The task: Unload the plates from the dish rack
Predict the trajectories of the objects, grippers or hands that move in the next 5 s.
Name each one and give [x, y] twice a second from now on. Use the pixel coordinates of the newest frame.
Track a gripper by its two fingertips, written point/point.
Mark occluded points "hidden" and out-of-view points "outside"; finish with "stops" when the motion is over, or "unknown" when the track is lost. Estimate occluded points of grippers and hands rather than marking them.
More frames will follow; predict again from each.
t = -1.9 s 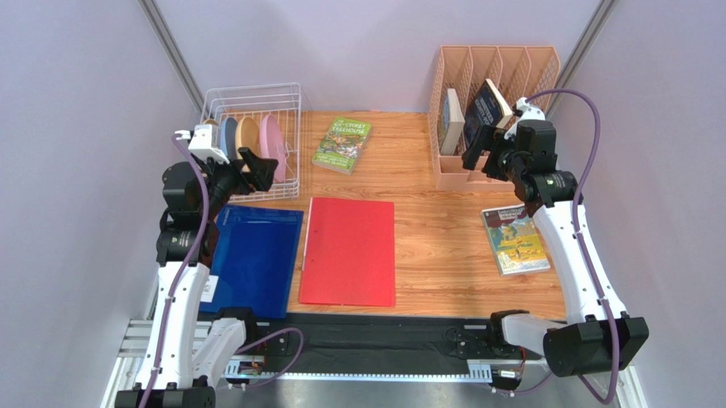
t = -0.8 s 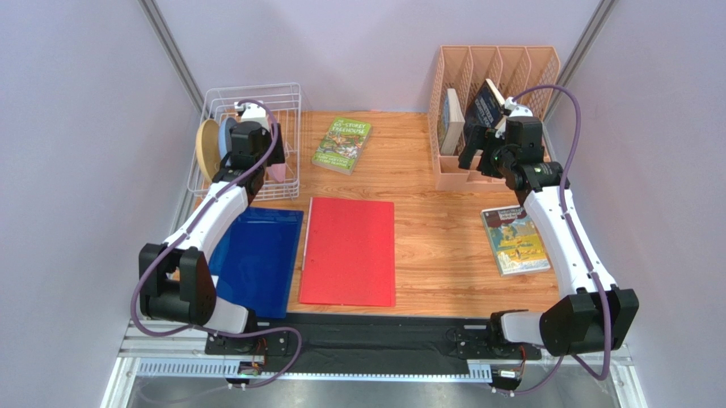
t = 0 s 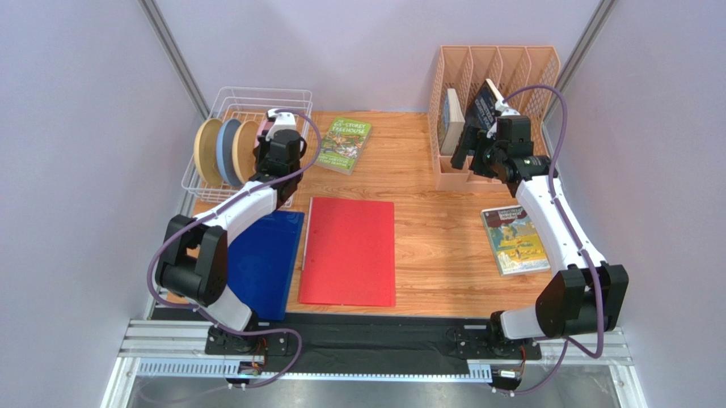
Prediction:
pink plate: [269, 148] [257, 133] [315, 154] [353, 182] [362, 189] [416, 210] [432, 223] stops
robot's left gripper: [257, 150]/[257, 150] [243, 137]/[243, 137] [278, 153]/[278, 153] [324, 189]/[324, 189] [322, 192]/[333, 190] [277, 181]/[309, 176] [245, 174]/[280, 168] [230, 172]/[264, 164] [225, 157]/[256, 149] [232, 157]/[245, 153] [234, 157]/[234, 157]
robot's right gripper: [454, 160]/[485, 168] [453, 162]/[484, 170] [431, 177]/[456, 184] [396, 186]/[416, 191] [392, 199]/[393, 199] [443, 225]/[444, 225] [458, 242]/[459, 243] [453, 243]/[467, 252] [467, 219]/[484, 229] [466, 216]/[484, 225] [463, 216]/[480, 225]

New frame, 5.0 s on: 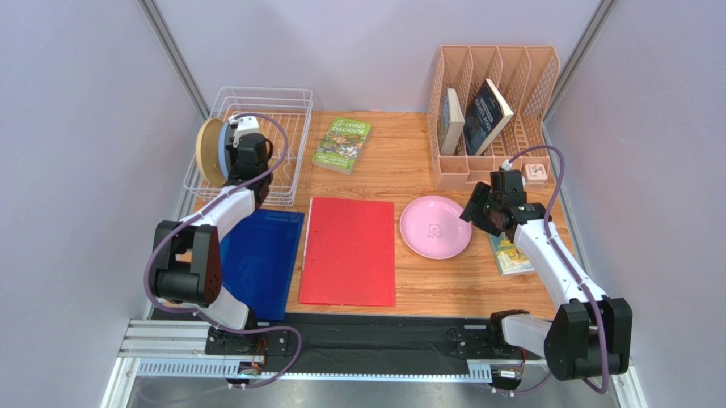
yellow plate: [246, 152] [246, 138] [262, 133] [323, 167] [337, 174] [429, 204] [439, 224] stops
robot's left gripper: [234, 156]/[234, 156] [235, 146]/[235, 146] [255, 153]/[255, 153] [302, 179]/[302, 179] [307, 185]/[316, 182] [252, 179]/[283, 172] [237, 180]/[270, 172] [229, 180]/[263, 172] [213, 175]/[245, 164] [210, 161]/[235, 153] [215, 160]/[215, 160]
robot's right gripper: [463, 216]/[480, 225] [462, 217]/[479, 225] [427, 199]/[446, 205] [366, 177]/[381, 181] [368, 176]/[369, 177] [456, 214]/[457, 214] [462, 236]/[464, 237] [451, 232]/[468, 243] [472, 216]/[493, 228] [463, 220]/[482, 231] [461, 214]/[481, 225]

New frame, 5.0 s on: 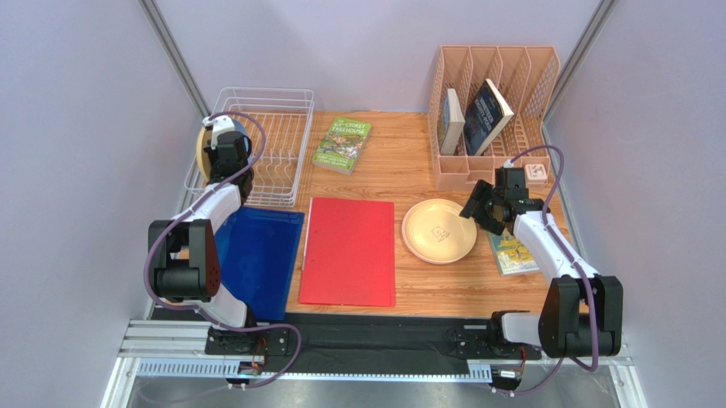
blue plate: [235, 151] [229, 150] [216, 128] [286, 154] [314, 170] [336, 184] [433, 207] [441, 226] stops
robot's left gripper: [215, 160]/[215, 160] [219, 158]/[219, 158] [206, 145]/[206, 145] [261, 170]/[261, 170] [292, 185]/[292, 185] [276, 190]/[297, 181] [238, 179]/[266, 171] [222, 172]/[257, 163] [206, 175]/[239, 162] [188, 172]/[217, 157] [194, 160]/[206, 155]
robot's right gripper: [461, 214]/[480, 225] [459, 215]/[478, 225] [450, 213]/[470, 221] [396, 190]/[413, 194] [347, 170]/[362, 173] [379, 190]/[380, 190] [464, 222]/[465, 223] [464, 240]/[469, 243] [459, 229]/[480, 240] [461, 212]/[482, 223] [448, 210]/[468, 220]

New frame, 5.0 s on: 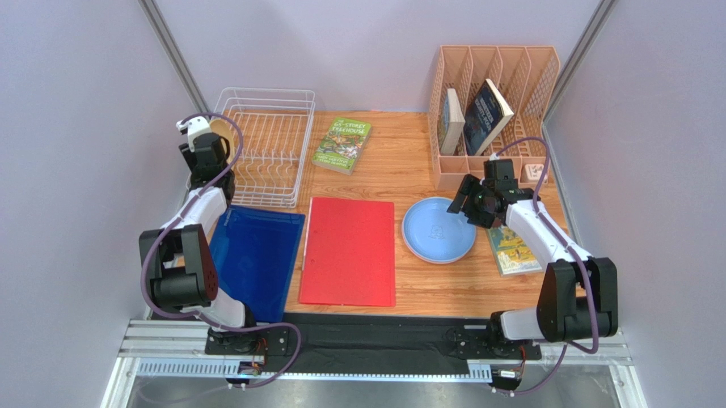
yellow plate: [216, 153] [214, 152] [214, 153] [213, 153] [223, 149] [221, 148] [217, 136] [288, 152] [356, 188] [353, 193] [355, 198]
robot's left gripper: [194, 162]/[208, 156] [199, 159]/[199, 159] [201, 154]/[201, 154] [202, 158]/[202, 158] [211, 159]/[211, 159] [215, 157]/[215, 157] [203, 148]/[203, 148] [261, 165]/[261, 165] [318, 191]/[318, 191] [321, 196]/[321, 196] [318, 200]/[318, 200]
robot's right gripper: [449, 210]/[468, 220] [447, 208]/[465, 218] [446, 207]/[465, 216] [447, 208]/[466, 217] [447, 210]/[466, 219] [447, 213]/[466, 222] [448, 213]/[467, 222] [435, 207]/[454, 213] [399, 209]/[418, 210] [395, 207]/[416, 208] [398, 201]/[418, 203]

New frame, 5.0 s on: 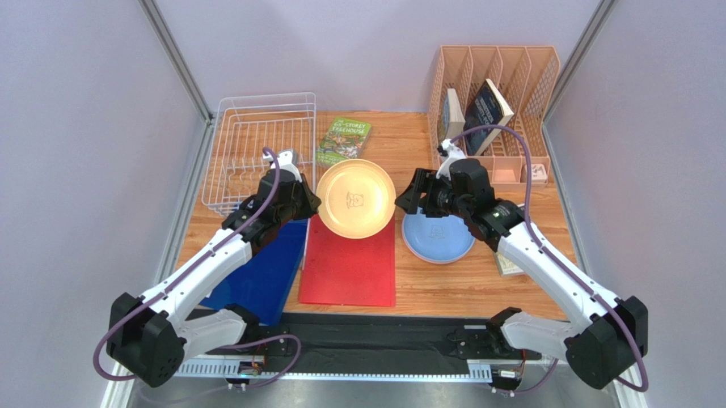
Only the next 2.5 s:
yellow plate: [355, 198] [369, 199] [418, 203] [436, 218] [437, 222] [438, 226]
robot's left gripper: [320, 201]/[320, 201] [330, 199]/[330, 199] [300, 199]/[322, 197] [272, 196]/[297, 193] stops
robot's right gripper: [396, 202]/[416, 203] [400, 206]/[401, 207] [451, 215]/[452, 215] [468, 236]/[469, 236] [458, 234]/[469, 240] [469, 216]/[489, 226]

